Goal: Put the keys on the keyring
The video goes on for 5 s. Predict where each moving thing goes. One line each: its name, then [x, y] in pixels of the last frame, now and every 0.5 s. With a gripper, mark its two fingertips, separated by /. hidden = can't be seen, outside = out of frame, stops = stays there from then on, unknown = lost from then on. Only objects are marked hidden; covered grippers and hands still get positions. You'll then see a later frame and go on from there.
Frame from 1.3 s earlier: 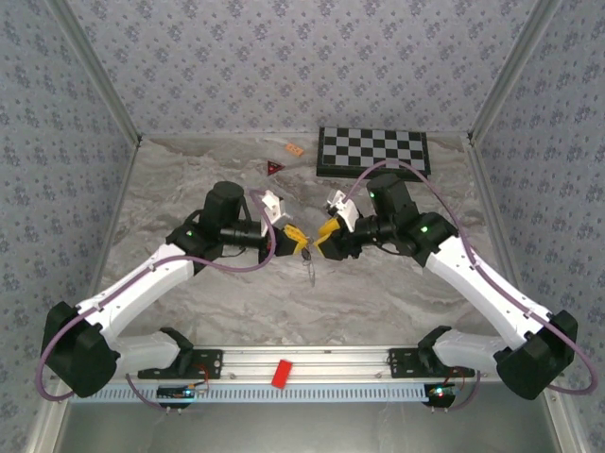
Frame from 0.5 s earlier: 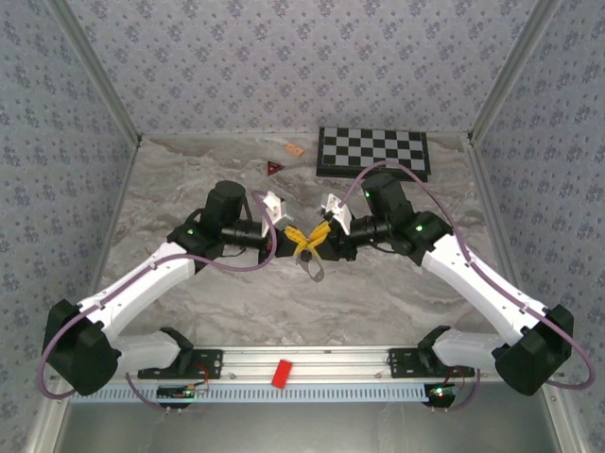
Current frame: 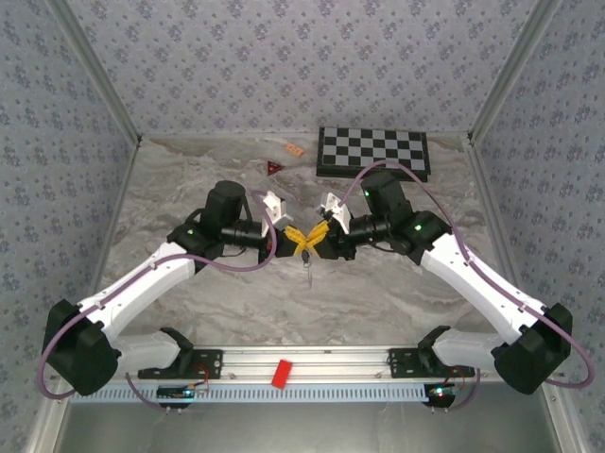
black-headed key: [305, 256] [305, 256] [304, 256] [303, 257] [309, 240] [308, 232] [309, 230] [309, 228] [309, 226] [307, 225] [304, 224]
flat metal plate with keyring: [309, 270] [309, 269] [308, 267] [308, 266] [315, 246] [314, 242] [315, 240] [316, 238] [316, 236] [314, 238] [312, 241]
robot's left gripper: [307, 243]/[307, 243] [306, 243]/[306, 244] [306, 244]/[306, 244] [305, 239]/[306, 245] [301, 223]/[305, 235] [302, 220]/[307, 231] [301, 219]/[305, 229] [297, 214]/[304, 228] [310, 225]/[315, 239] [313, 233]/[314, 236] [309, 231]/[309, 232]
robot's right gripper: [308, 247]/[309, 240] [308, 244]/[308, 244] [306, 248]/[307, 244] [309, 244]/[309, 244] [314, 226]/[314, 226] [316, 217]/[316, 217] stops

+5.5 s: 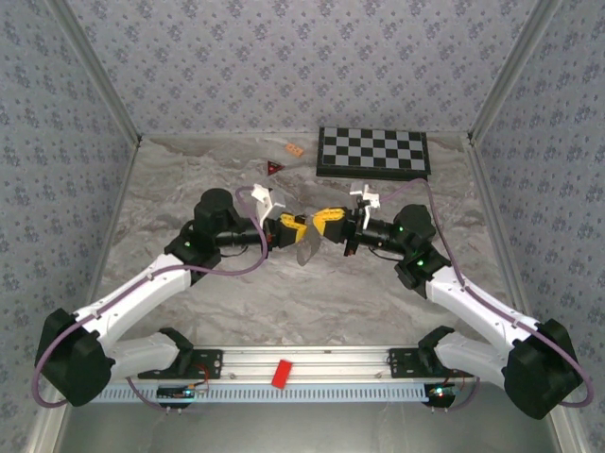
black-headed key: [302, 219] [301, 220] [303, 210] [324, 204] hidden hidden hidden hidden hidden [312, 260] [312, 260]
flat metal plate with keyring: [308, 243] [307, 245] [310, 233] [333, 235] [357, 221] [375, 214] [365, 228] [352, 236] [346, 239] stops
robot's left gripper: [306, 226]/[306, 227] [304, 227]/[304, 227] [305, 218]/[305, 218] [323, 213]/[324, 213] [351, 199]/[352, 199] [362, 206]/[362, 206] [342, 235]/[342, 235] [323, 249]/[323, 249] [309, 260]/[309, 261] [301, 252]/[309, 260] [241, 214]/[274, 225]
robot's right gripper: [314, 219]/[314, 219] [313, 223]/[313, 223] [322, 231]/[330, 220] [345, 237]/[370, 219] [375, 241]/[406, 231] [380, 241]/[412, 235] [382, 241]/[414, 237] stops

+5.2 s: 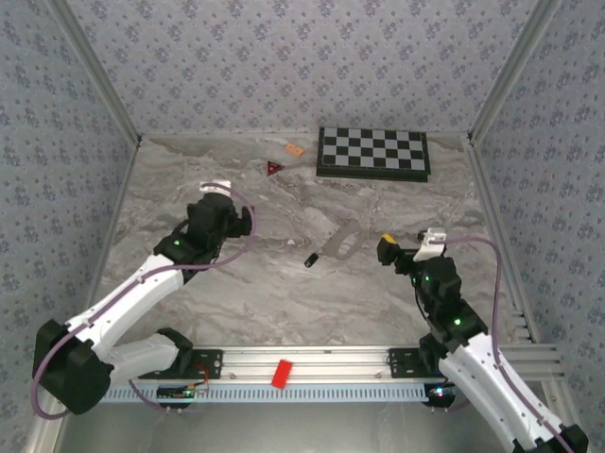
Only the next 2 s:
robot's left gripper: [206, 206]/[243, 207] [149, 219]/[184, 208] [158, 224]/[190, 216] [162, 222]/[195, 216] [163, 222]/[196, 216]
robot's right gripper: [386, 235]/[420, 236] [394, 225]/[430, 226] [403, 221]/[437, 222] [407, 212]/[440, 215] [409, 213]/[441, 217]

